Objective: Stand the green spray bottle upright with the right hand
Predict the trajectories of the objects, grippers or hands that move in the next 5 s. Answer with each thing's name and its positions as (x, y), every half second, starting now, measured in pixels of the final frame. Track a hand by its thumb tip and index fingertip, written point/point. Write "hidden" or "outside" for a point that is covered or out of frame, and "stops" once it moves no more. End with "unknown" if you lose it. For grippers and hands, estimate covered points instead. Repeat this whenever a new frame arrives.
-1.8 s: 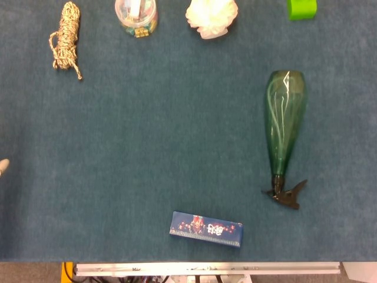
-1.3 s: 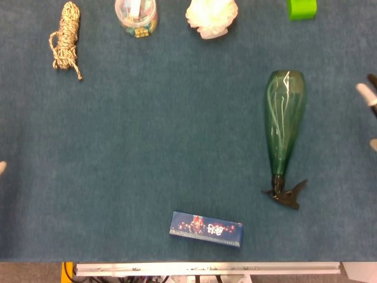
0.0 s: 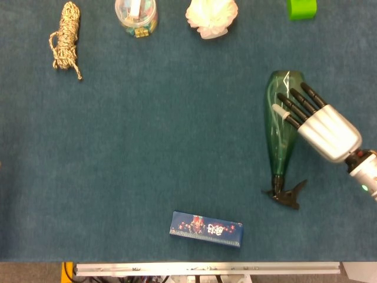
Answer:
green spray bottle: (285, 129) (285, 129) (285, 129) (284, 128) (283, 128) (283, 126) (285, 124) (288, 124) (289, 123) (292, 120) (292, 122)
right robot hand: (312, 139)/(274, 106) (306, 134)/(267, 107) (300, 134)/(259, 111) (295, 133)/(254, 115) (293, 133)/(255, 118) (292, 133)/(261, 118) (294, 132)/(265, 114) (295, 132)/(267, 115) (295, 133)/(267, 114) (298, 135)/(274, 109) (299, 136)/(281, 104)

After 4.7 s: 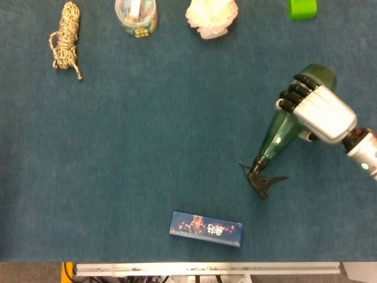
green spray bottle: (293, 119) (292, 123) (294, 126) (300, 121) (306, 116) (310, 109) (311, 104) (307, 106) (307, 103) (307, 101) (308, 100)
right robot hand: (299, 134)/(278, 105) (298, 138)/(283, 103) (299, 143)/(288, 104) (303, 140)/(296, 98) (306, 133)/(304, 93) (309, 126)/(308, 88) (310, 122)/(310, 84) (307, 123)/(305, 85) (306, 123)/(305, 80) (306, 124)/(310, 69) (312, 125)/(322, 58)

